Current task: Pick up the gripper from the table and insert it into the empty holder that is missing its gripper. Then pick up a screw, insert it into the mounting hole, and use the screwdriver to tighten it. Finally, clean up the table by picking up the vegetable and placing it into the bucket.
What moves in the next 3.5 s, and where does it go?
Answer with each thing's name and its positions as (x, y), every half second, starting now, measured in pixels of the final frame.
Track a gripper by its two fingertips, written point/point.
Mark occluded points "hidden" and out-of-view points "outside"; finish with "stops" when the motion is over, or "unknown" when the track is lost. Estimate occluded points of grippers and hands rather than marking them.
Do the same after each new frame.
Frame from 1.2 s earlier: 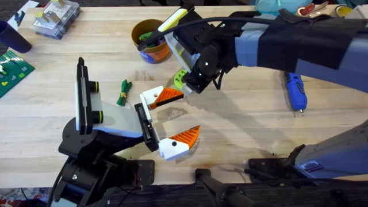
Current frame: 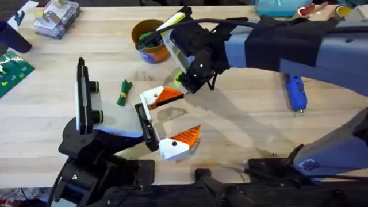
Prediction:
right gripper: (181, 90)/(200, 72) (185, 86)/(193, 79) (186, 84)/(190, 81) (186, 83)/(189, 81) (184, 90)/(197, 78) (183, 92)/(200, 76) stops

